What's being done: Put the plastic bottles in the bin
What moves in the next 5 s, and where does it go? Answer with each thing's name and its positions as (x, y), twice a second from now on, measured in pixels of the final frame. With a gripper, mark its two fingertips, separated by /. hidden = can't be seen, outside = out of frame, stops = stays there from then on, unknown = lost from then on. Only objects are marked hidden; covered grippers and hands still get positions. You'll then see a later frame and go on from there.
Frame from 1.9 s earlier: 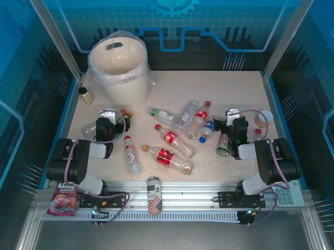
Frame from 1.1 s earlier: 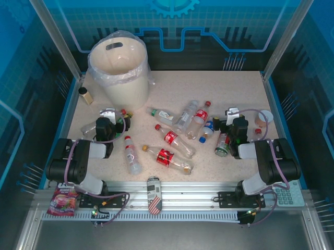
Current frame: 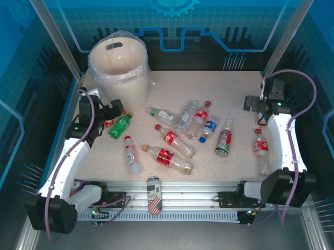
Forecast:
clear cola bottle with red cap: (262, 152) (262, 152) (261, 152) (260, 151) (252, 126) (201, 107) (186, 108) (181, 110) (176, 101) (150, 59) (126, 35)
robot's left gripper: (99, 109)/(118, 103) (116, 116)/(132, 109) (119, 112)/(134, 106) (119, 112)/(134, 105) (129, 109)/(143, 103) (168, 114)/(179, 114) (177, 109)/(189, 110) (179, 108)/(187, 108) (179, 108)/(187, 108) (156, 58)/(163, 57) (115, 32)/(123, 30)
robot's right gripper: (250, 104)/(271, 107) (251, 137)/(271, 141) (250, 141)/(267, 145) (251, 141)/(263, 144) (244, 110)/(255, 113) (194, 91)/(201, 96) (181, 92)/(187, 98) (177, 95)/(182, 101) (180, 88)/(188, 97) (200, 84)/(209, 93) (202, 96)/(213, 104)

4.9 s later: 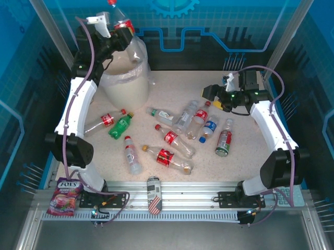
clear cola bottle with red cap: (127, 32) (122, 47) (121, 57) hidden hidden (127, 79) stops
water bottle with red and green label: (225, 138) (225, 138) (225, 138) (225, 138) (225, 138) (225, 138) (225, 138) (227, 138) (224, 129) (215, 121) (205, 118)
robot's left gripper: (121, 31)/(129, 30) (114, 46)/(122, 45) (119, 63)/(126, 63) (117, 62)/(129, 62) (117, 62)/(131, 62) (106, 43)/(125, 43) (116, 84)/(135, 85) (146, 120)/(161, 119) (164, 117)/(177, 115) (183, 122)/(195, 121) (192, 124)/(202, 123)
robot's right gripper: (202, 96)/(213, 104) (205, 99)/(217, 106) (206, 101)/(218, 108) (206, 101)/(219, 108) (215, 104)/(231, 109) (223, 127)/(241, 132) (222, 130)/(237, 135) (222, 133)/(233, 136) (224, 124)/(234, 127) (200, 109)/(207, 112) (191, 105)/(197, 109)

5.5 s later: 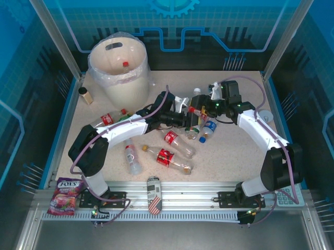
water bottle with red and green label: (194, 115) (192, 113) (176, 78) (157, 69) (138, 61) (123, 57) (126, 63) (129, 74) stops
robot's left gripper: (194, 124)/(200, 123) (191, 123)/(198, 123) (176, 91)/(183, 91) (132, 42)/(139, 42) (119, 56)/(127, 56) (121, 69)/(129, 69) (123, 77)/(130, 78) (121, 78)/(133, 78) (118, 72)/(133, 73) (106, 49)/(124, 52) (130, 83)/(147, 87)
robot's right gripper: (190, 104)/(198, 109) (198, 97)/(209, 104) (207, 98)/(219, 105) (207, 101)/(220, 108) (208, 102)/(221, 109) (209, 105)/(223, 112) (209, 107)/(223, 114) (210, 107)/(224, 114) (215, 111)/(229, 118) (209, 120)/(222, 126) (208, 124)/(220, 130)

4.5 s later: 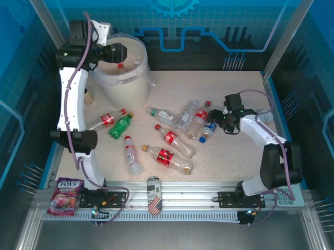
small Pepsi bottle with blue cap: (209, 129) (212, 129) (214, 129) (211, 121) (203, 116) (197, 112) (195, 111) (194, 111) (192, 105) (161, 69) (129, 38)
robot's left gripper: (106, 49)/(124, 52) (130, 82)/(146, 86) (158, 118)/(172, 118) (170, 117)/(183, 115) (178, 121)/(187, 118) (187, 122)/(196, 118) (193, 121)/(199, 118) (194, 121)/(199, 119) (191, 120)/(196, 118) (169, 72)/(176, 72) (126, 48)/(134, 46)
robot's right gripper: (209, 119)/(222, 126) (208, 124)/(220, 130) (209, 127)/(218, 131) (205, 117)/(213, 121) (198, 108)/(202, 113) (192, 106)/(195, 112) (189, 104)/(192, 111) (190, 106)/(195, 115) (209, 101)/(216, 111) (211, 105)/(220, 115) (213, 108)/(223, 117)

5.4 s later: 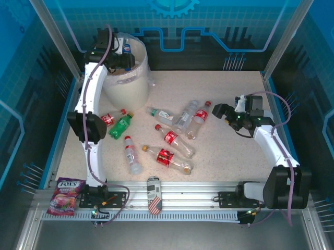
small Pepsi bottle with blue cap: (126, 53) (128, 61) (129, 67) hidden hidden hidden hidden hidden hidden hidden hidden
clear cola bottle with red cap: (198, 120) (198, 120) (198, 120) (198, 120) (198, 120) (198, 120) (200, 119) (203, 117) (202, 115) (197, 112) (196, 109)
robot's left gripper: (123, 63)/(132, 62) (125, 76)/(134, 75) (123, 76)/(135, 76) (121, 74)/(136, 74) (111, 55)/(130, 55) (113, 75)/(133, 77) (142, 114)/(158, 114) (157, 122)/(173, 121) (177, 122)/(189, 119) (192, 123)/(203, 121) (194, 124)/(201, 122)
robot's right gripper: (213, 111)/(225, 120) (214, 113)/(226, 122) (214, 113)/(226, 122) (214, 114)/(226, 122) (207, 112)/(221, 120) (200, 111)/(212, 117) (196, 115)/(207, 120) (198, 117)/(206, 120) (196, 109)/(203, 113) (191, 106)/(196, 111) (190, 103)/(195, 108)

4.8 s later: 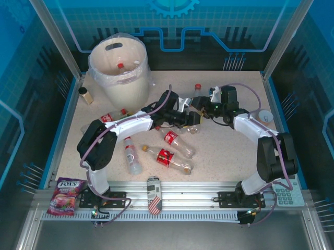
clear cola bottle with red cap: (196, 109) (196, 108) (194, 90) (164, 61) (117, 30) (123, 47) (127, 56) (126, 67) (124, 69) stops
robot's left gripper: (194, 124)/(202, 123) (195, 123)/(201, 121) (192, 116)/(198, 115) (161, 57)/(167, 56) (119, 47)/(126, 46) (122, 66)/(128, 65) (121, 70)/(131, 70) (119, 69)/(133, 69) (115, 59)/(132, 59) (111, 58)/(131, 61) (142, 109)/(159, 110)
robot's right gripper: (190, 104)/(195, 109) (190, 102)/(198, 111) (210, 88)/(217, 98) (212, 96)/(221, 105) (213, 100)/(223, 109) (213, 103)/(224, 112) (213, 104)/(224, 113) (213, 105)/(224, 113) (209, 105)/(222, 113) (192, 113)/(206, 119) (187, 108)/(198, 115)

